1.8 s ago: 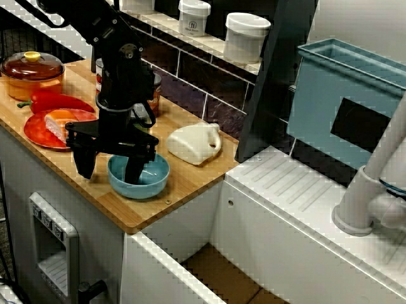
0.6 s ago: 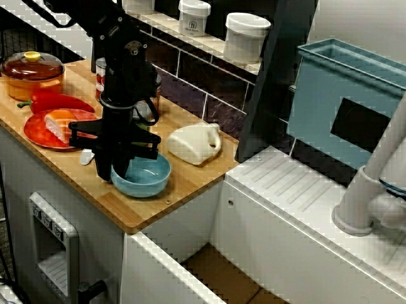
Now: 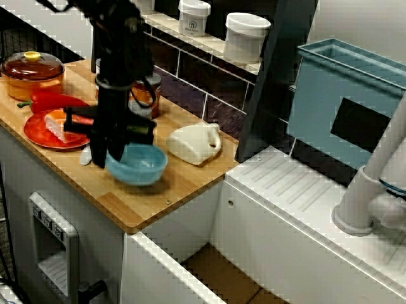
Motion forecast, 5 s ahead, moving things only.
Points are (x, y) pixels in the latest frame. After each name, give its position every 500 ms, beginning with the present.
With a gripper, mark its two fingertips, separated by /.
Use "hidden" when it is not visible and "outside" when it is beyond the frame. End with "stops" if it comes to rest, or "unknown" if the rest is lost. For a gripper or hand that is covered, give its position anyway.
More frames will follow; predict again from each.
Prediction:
blue bowl: (136, 163) (138, 125) (140, 92) (144, 75) (151, 81) (150, 91) (144, 93) (139, 94) (137, 96) (140, 94) (143, 94)
black robot gripper: (100, 167)/(116, 160) (100, 130)/(117, 121) (102, 99)/(119, 88) (108, 84)/(123, 71) (115, 90)/(130, 80) (115, 98)/(129, 91) (109, 100)/(123, 93) (104, 99)/(118, 93) (103, 103)/(116, 96) (105, 104)/(123, 98) (95, 105)/(131, 98)

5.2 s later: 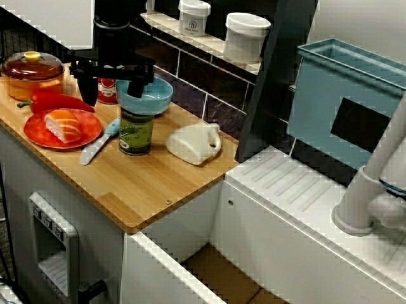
black robot gripper: (90, 105)/(134, 98) (86, 102)/(131, 94) (83, 91)/(128, 86) (79, 80)/(124, 77) (74, 70)/(119, 69) (55, 81)/(102, 81) (41, 97)/(89, 95) (39, 109)/(85, 105) (38, 112)/(82, 106) (36, 115)/(80, 107) (46, 123)/(88, 116)

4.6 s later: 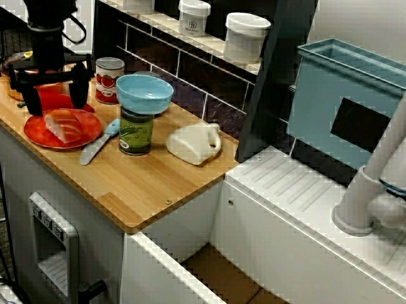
toy salmon sushi: (63, 125) (68, 125) (70, 125) (70, 125) (70, 125) (70, 124) (74, 117) (82, 106) (91, 93) (95, 85) (93, 74)
black robot gripper: (36, 115)/(79, 108) (48, 124)/(90, 118) (55, 130)/(95, 123) (52, 130)/(92, 124) (49, 132)/(90, 126) (53, 134)/(87, 130) (59, 126)/(91, 122) (66, 114)/(99, 111) (74, 101)/(108, 99) (77, 93)/(112, 92) (75, 81)/(111, 80)

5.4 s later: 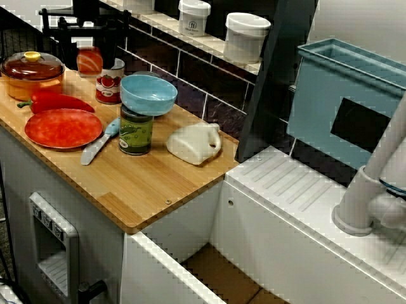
toy salmon sushi: (89, 62) (95, 53) (111, 53) (136, 60) (144, 66) (140, 72) (138, 75) (139, 79) (144, 90) (150, 92) (150, 92)
black robot gripper: (72, 70)/(107, 68) (77, 60)/(113, 58) (94, 61)/(129, 60) (118, 69)/(153, 67) (126, 76)/(161, 73) (122, 81)/(156, 79) (121, 84)/(154, 83) (120, 84)/(155, 83) (117, 85)/(157, 82) (115, 85)/(158, 81) (109, 84)/(152, 80)

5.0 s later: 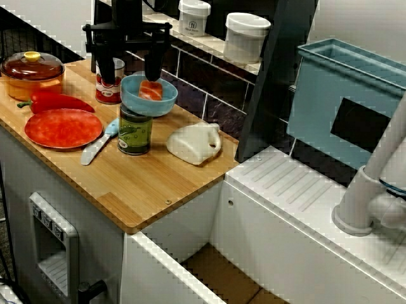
black robot gripper: (109, 84)/(152, 80) (102, 69)/(145, 65) (79, 56)/(124, 51) (59, 55)/(104, 50) (40, 62)/(84, 56) (35, 68)/(76, 63) (32, 65)/(72, 61) (25, 58)/(64, 53) (16, 55)/(55, 50) (8, 56)/(46, 52) (5, 60)/(44, 54)

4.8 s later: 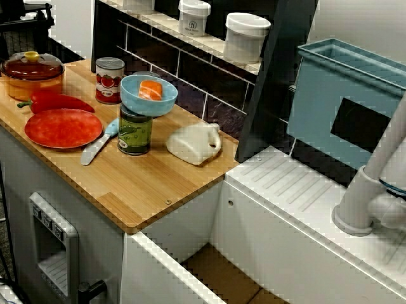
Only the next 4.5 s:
transparent pot lid with yellow knob: (33, 66) (33, 66) (33, 66) (33, 66) (33, 66) (34, 66) (35, 66) (36, 66) (39, 61) (42, 56)
black robot gripper: (3, 60)/(42, 54) (8, 60)/(46, 54) (14, 61)/(51, 55) (15, 61)/(52, 55) (16, 62)/(53, 56) (20, 62)/(51, 57) (23, 62)/(49, 58) (27, 62)/(47, 59) (30, 57)/(50, 54) (32, 53)/(53, 49)

